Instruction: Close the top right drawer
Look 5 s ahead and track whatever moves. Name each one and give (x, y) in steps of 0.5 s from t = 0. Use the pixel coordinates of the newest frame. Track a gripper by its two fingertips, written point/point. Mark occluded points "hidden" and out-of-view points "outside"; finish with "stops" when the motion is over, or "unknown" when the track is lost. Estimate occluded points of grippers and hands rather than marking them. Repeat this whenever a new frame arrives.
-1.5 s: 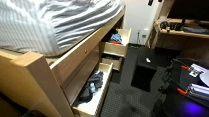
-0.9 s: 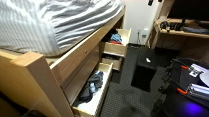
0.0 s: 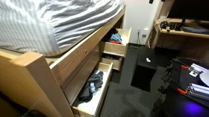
gripper: (162, 1)/(151, 3) outside outside (187, 3)/(170, 5) (178, 11)/(163, 17) (175, 8)/(162, 17) (176, 5)/(162, 15) (163, 14)/(155, 22) (160, 25)/(151, 31) (159, 28)/(148, 32) (159, 26)/(149, 30)

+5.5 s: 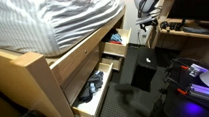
wooden drawer with blue and red clothes: (115, 42) (115, 42) (115, 42) (115, 42) (115, 42) (115, 42) (114, 42) (113, 42) (112, 41) (111, 41) (107, 41)
gripper: (155, 29)/(146, 31) (153, 34)/(145, 36) (151, 42)/(145, 45) (147, 41)/(140, 44) (144, 41)/(138, 45) (144, 44)/(137, 47) (145, 47)/(138, 49) (138, 44)/(131, 46) (137, 44)/(130, 46) (135, 46)/(128, 47) (125, 47)/(117, 47)

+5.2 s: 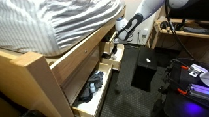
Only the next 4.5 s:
gripper: (124, 47)/(117, 47) (124, 47)/(117, 47) (123, 46)/(116, 44) (124, 44)/(119, 41) (123, 44)/(116, 41) (122, 44)/(115, 42) (115, 45)/(109, 43) (119, 44)/(112, 43) (121, 44)/(114, 42) (115, 46)/(109, 44)

